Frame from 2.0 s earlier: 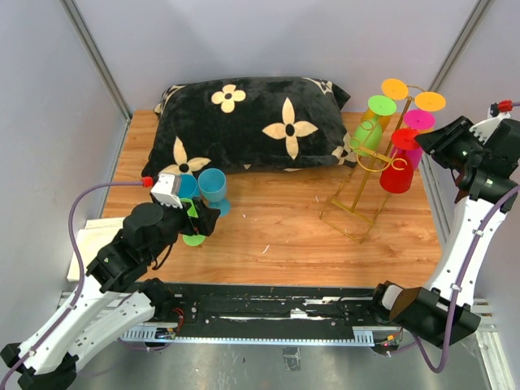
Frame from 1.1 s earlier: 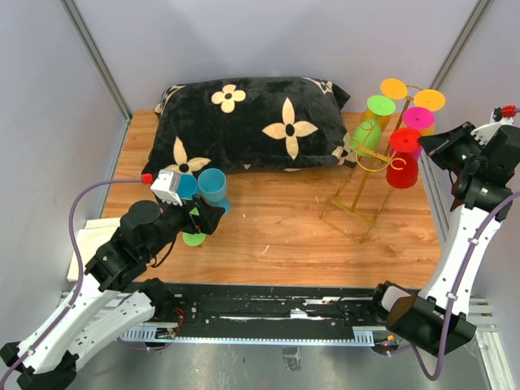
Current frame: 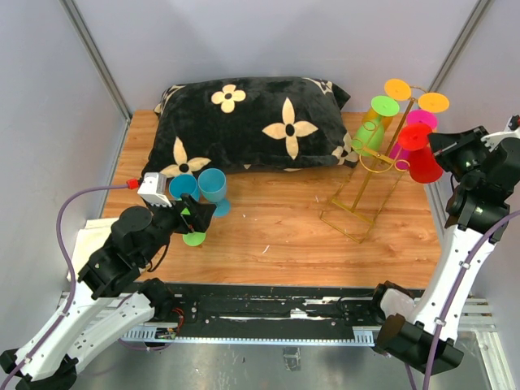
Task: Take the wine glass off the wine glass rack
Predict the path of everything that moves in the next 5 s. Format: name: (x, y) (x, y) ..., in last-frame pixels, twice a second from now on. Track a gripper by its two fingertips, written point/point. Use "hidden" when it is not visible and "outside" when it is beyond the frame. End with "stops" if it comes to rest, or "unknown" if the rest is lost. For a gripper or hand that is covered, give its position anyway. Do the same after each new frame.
red plastic wine glass: (422, 154) (429, 160) (426, 180) (399, 203) (345, 216) (304, 222) (285, 217) (271, 215) (266, 216) (262, 214) (257, 215)
robot's left gripper: (188, 202)/(214, 203) (188, 202)/(215, 204) (193, 203)/(219, 205) (198, 206)/(224, 208) (207, 204)/(232, 208) (225, 206)/(246, 211) (245, 212)/(257, 219) (257, 215)/(261, 218) (260, 219)/(260, 219) (254, 216)/(255, 217) (252, 216)/(252, 216)
robot's right gripper: (432, 135)/(432, 135) (438, 138)/(439, 139) (430, 160)/(431, 161) (402, 191)/(402, 191) (356, 193)/(357, 193) (288, 217)/(288, 217) (276, 210)/(276, 209) (274, 209)/(274, 209) (272, 210)/(273, 209) (268, 230)/(273, 219) (261, 225)/(262, 224)

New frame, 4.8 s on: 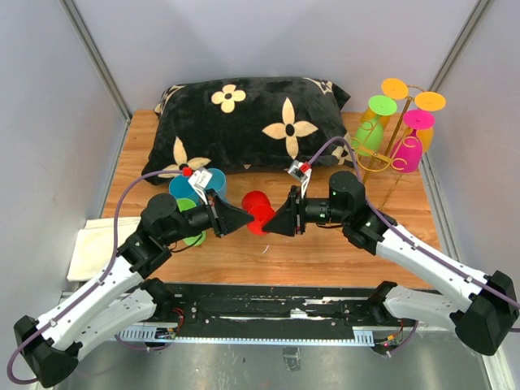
red plastic wine glass: (258, 212) (255, 222) (251, 232) (250, 235) (251, 239) (252, 241) (252, 242) (251, 243) (250, 243) (251, 241) (239, 232)
robot's left gripper: (253, 217)/(253, 217) (248, 212)/(254, 218) (219, 196)/(237, 206) (227, 203)/(249, 207) (243, 214)/(262, 221) (250, 225)/(262, 236) (250, 231)/(256, 241) (252, 236)/(253, 239) (251, 239)/(252, 239) (252, 239)/(252, 240) (241, 222)/(241, 222)
robot's right gripper: (262, 228)/(264, 225) (260, 226)/(260, 225) (263, 263)/(263, 262) (269, 267)/(269, 267) (271, 272)/(271, 271) (272, 271)/(272, 270) (273, 268)/(273, 267) (273, 267)/(273, 266) (273, 265)/(272, 264) (276, 264)/(274, 256) (277, 266)/(274, 251)

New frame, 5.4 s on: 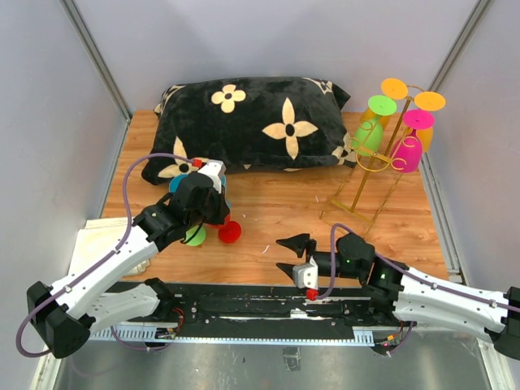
robot's left gripper: (228, 209)/(228, 209) (228, 212)/(228, 213) (230, 210)/(230, 210) (229, 209)/(230, 209) (223, 212)/(228, 213) (218, 211)/(231, 213) (208, 201)/(231, 204) (206, 200)/(234, 205) (205, 202)/(232, 207) (205, 208)/(231, 213) (204, 208)/(230, 214)
robot's right gripper: (276, 264)/(275, 242) (279, 262)/(282, 234) (278, 263)/(282, 234) (279, 263)/(282, 234) (279, 263)/(282, 234) (277, 264)/(283, 229) (277, 237)/(294, 205) (298, 170)/(332, 142) (385, 126)/(428, 121) (418, 123)/(447, 137) (426, 115)/(443, 129)

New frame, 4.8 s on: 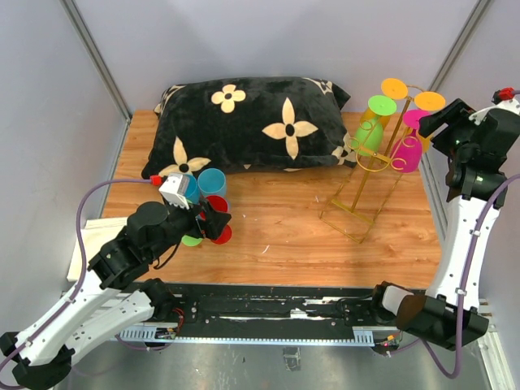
magenta plastic wine glass: (411, 143) (411, 143) (414, 144) (420, 145) (430, 140) (430, 136) (428, 140) (432, 142) (441, 142) (449, 161) (428, 189)
robot's right gripper: (423, 119)/(442, 132) (428, 118)/(439, 128) (431, 118)/(437, 123) (435, 116)/(437, 118) (435, 113)/(436, 114) (437, 109)/(437, 109) (435, 114)/(435, 115) (442, 117)/(442, 118) (447, 120)/(448, 121) (465, 136)/(466, 137) (432, 182)/(433, 183)

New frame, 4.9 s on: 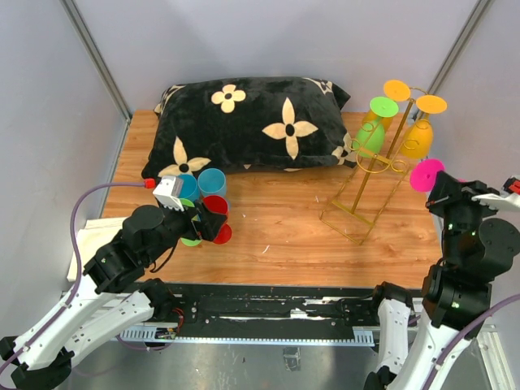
magenta plastic wine glass: (440, 181) (399, 205) (364, 213) (323, 226) (287, 225) (271, 211) (267, 213) (263, 212) (263, 205) (262, 206) (253, 228)
robot's left gripper: (199, 210)/(226, 214) (204, 209)/(229, 213) (207, 208)/(232, 212) (223, 206)/(245, 212) (237, 210)/(254, 220) (254, 217)/(264, 225) (263, 222)/(264, 222) (263, 220)/(263, 220) (262, 219)/(262, 219) (244, 206)/(257, 216) (225, 200)/(245, 211)
robot's right gripper: (442, 170)/(443, 170) (396, 192)/(397, 192) (359, 201)/(360, 201) (334, 216)/(335, 216) (278, 221)/(278, 221) (270, 208)/(271, 207) (270, 211)/(270, 210) (271, 229)/(275, 219) (265, 224)/(265, 223) (262, 233)/(262, 232) (261, 275)/(261, 274)

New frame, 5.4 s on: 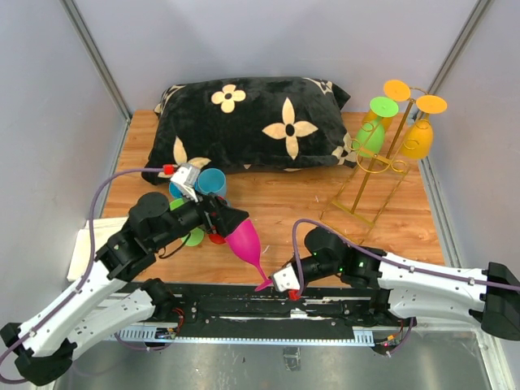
magenta plastic wine glass: (246, 246) (249, 247) (253, 245) (253, 244) (253, 244) (254, 245) (256, 246) (258, 246) (258, 245) (255, 232) (251, 216)
robot's left gripper: (227, 203)/(248, 212) (237, 209)/(253, 215) (241, 220)/(250, 229) (243, 224)/(250, 233) (245, 233)/(247, 247) (246, 236)/(248, 249) (250, 237)/(251, 247) (250, 241)/(251, 249) (251, 243)/(252, 246) (252, 244)/(252, 245) (246, 216)/(246, 216)
robot's right gripper: (269, 280)/(268, 279) (272, 280)/(271, 279) (274, 277)/(273, 276) (274, 275)/(274, 274) (273, 273)/(272, 272) (274, 271)/(273, 270) (275, 269)/(275, 268) (278, 272)/(277, 271) (280, 265)/(280, 264) (282, 261)/(281, 254) (284, 262)/(283, 238)

